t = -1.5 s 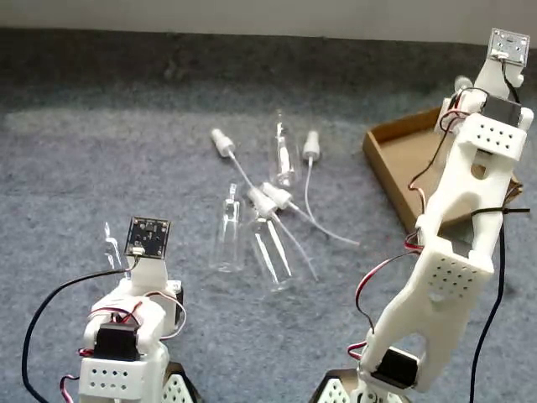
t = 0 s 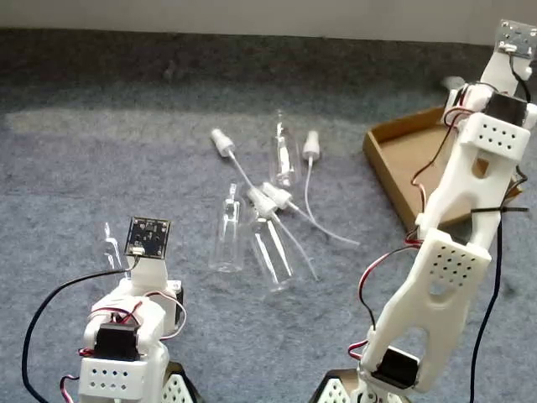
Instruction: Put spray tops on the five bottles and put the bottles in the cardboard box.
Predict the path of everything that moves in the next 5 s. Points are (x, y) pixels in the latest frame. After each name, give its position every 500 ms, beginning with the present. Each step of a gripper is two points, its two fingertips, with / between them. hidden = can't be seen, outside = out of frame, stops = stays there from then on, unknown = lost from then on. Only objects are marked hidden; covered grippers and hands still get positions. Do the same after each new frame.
clear plastic bottle: hidden (495, 77) (514, 59) (520, 42) (527, 80) (534, 118) (524, 130) (493, 134) (449, 129) (430, 118) (430, 115)
white spray top with tube: (464, 92) (467, 103) stops
right gripper: (457, 111)/(490, 119) (475, 86)/(508, 96) (491, 65)/(529, 76) (492, 42)/(535, 52) (499, 60)/(535, 72) (507, 78)/(535, 92) (486, 100)/(535, 112) (454, 115)/(520, 124) (419, 116)/(480, 120) (405, 107)/(456, 111) (408, 106)/(453, 111)

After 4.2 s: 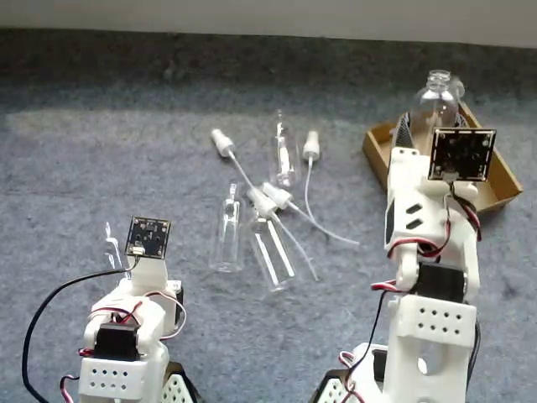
clear plastic bottle: (433, 126) (428, 113) (441, 113) (459, 111) (466, 105) (470, 100) (463, 108) (461, 110) (464, 113) (465, 118) (465, 127)
right gripper: (406, 113)/(461, 116) (404, 103)/(452, 107) (422, 104)/(464, 111) (444, 100)/(480, 111) (452, 94)/(486, 106) (455, 88)/(491, 102) (450, 97)/(485, 109) (446, 100)/(483, 109) (449, 105)/(488, 114) (447, 115)/(493, 127) (446, 120)/(493, 132)

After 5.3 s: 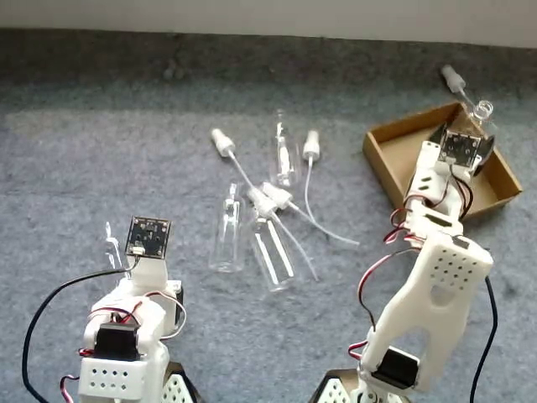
right gripper: (446, 123)/(493, 135) (447, 128)/(495, 140) (449, 133)/(497, 144) (448, 139)/(498, 149) (438, 144)/(489, 155) (373, 172)/(421, 174) (328, 194)/(375, 189) (284, 216)/(329, 204) (249, 238)/(292, 220) (250, 255)/(291, 238) (252, 258)/(295, 239)

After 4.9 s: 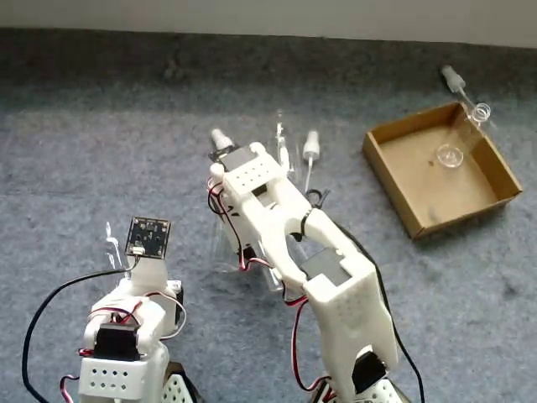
clear plastic bottle: (271, 249) (269, 250) (267, 253) (283, 225) (337, 181) (388, 165) (397, 184) (385, 201) (379, 207) (376, 210) (376, 212)
left gripper: (154, 284)/(166, 285) (154, 284)/(166, 285) (154, 284)/(166, 285) (154, 284)/(166, 285) (154, 284)/(166, 285) (145, 270)/(156, 271) (137, 253)/(147, 254) (133, 242)/(143, 244) (149, 228)/(159, 231) (173, 191)/(186, 194) (187, 169)/(205, 166)
right gripper: (253, 259)/(296, 239) (249, 256)/(288, 240) (249, 259)/(281, 244) (264, 229)/(300, 216) (316, 183)/(359, 178) (360, 166)/(416, 165) (368, 180)/(425, 181) (358, 191)/(411, 194) (351, 198)/(402, 201) (349, 204)/(400, 206) (348, 206)/(399, 208)

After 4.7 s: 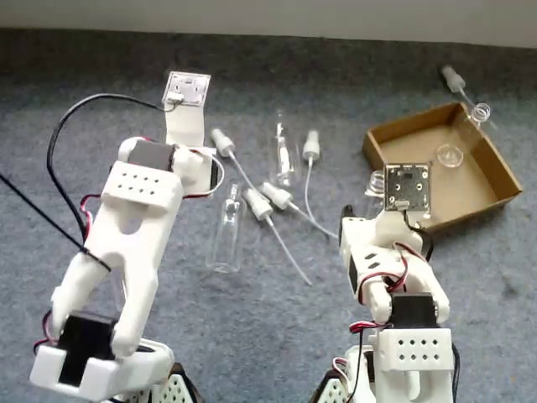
clear plastic bottle: (376, 212) (376, 212) (376, 212) (376, 212) (376, 212) (376, 211) (375, 208) (350, 202) (327, 192) (307, 190) (294, 203)
white spray top with tube: (234, 161) (234, 161) (234, 161) (232, 164) (229, 168) (227, 165) (224, 132) (219, 113) (215, 103) (213, 125) (222, 138)
left gripper: (183, 175)/(197, 176) (190, 165)/(211, 158) (197, 155)/(224, 140) (200, 152)/(225, 138) (203, 150)/(224, 139) (205, 140)/(222, 132) (199, 98)/(218, 90) (196, 59)/(218, 54) (196, 32)/(226, 31) (204, 48)/(239, 52) (214, 61)/(250, 65)
right gripper: (348, 206)/(399, 208) (348, 206)/(399, 208) (348, 206)/(399, 208) (348, 206)/(399, 208) (348, 206)/(399, 208) (348, 204)/(399, 207) (348, 198)/(399, 202) (323, 194)/(373, 193) (302, 181)/(351, 175) (282, 179)/(328, 164) (272, 196)/(312, 176)

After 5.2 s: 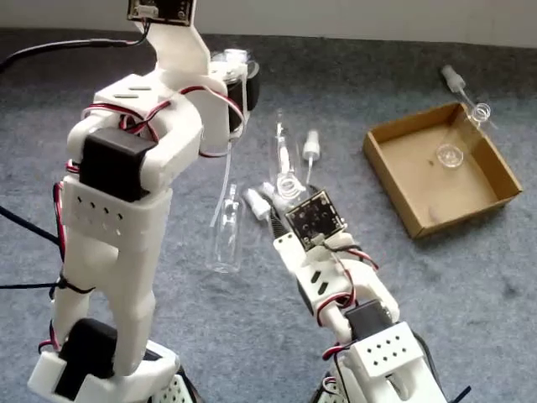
white spray top with tube: (229, 134) (246, 143) (255, 141) (260, 136) (261, 129) (275, 129) (284, 135) (283, 145) (281, 155) (280, 170) (282, 186)
left gripper: (218, 59)/(253, 62) (236, 76)/(269, 78) (247, 77)/(281, 80) (252, 72)/(286, 74) (251, 63)/(285, 63) (265, 63)/(301, 64) (275, 69)/(311, 71) (274, 82)/(307, 85) (271, 98)/(303, 101) (269, 118)/(298, 122) (271, 138)/(299, 142)
right gripper: (272, 205)/(310, 186) (272, 209)/(310, 189) (272, 210)/(310, 190) (272, 210)/(310, 190) (272, 210)/(311, 192) (272, 211)/(313, 195) stops

